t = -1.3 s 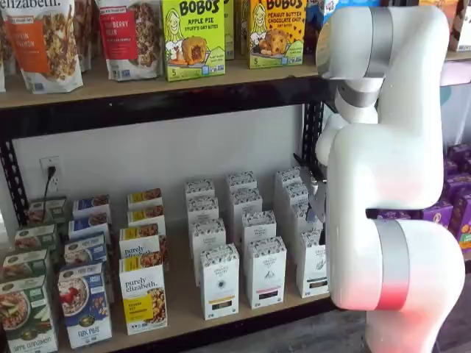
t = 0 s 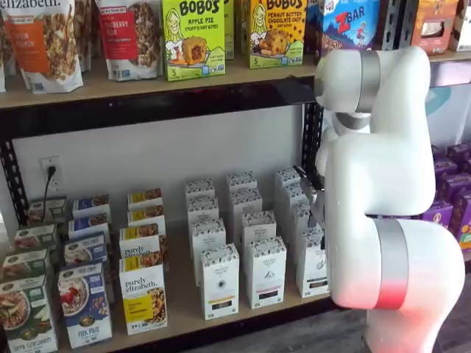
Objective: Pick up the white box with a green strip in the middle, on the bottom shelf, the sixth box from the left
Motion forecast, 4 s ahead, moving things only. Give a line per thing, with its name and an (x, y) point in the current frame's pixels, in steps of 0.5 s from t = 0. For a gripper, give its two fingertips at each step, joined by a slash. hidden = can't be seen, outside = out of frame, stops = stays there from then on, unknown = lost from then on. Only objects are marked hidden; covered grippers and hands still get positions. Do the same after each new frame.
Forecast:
robot gripper: (328, 246)/(322, 229) (325, 253)/(318, 235) (324, 256)/(317, 240) (323, 258)/(316, 244) (322, 260)/(315, 248) (321, 259)/(315, 249) (322, 260)/(316, 250) stops

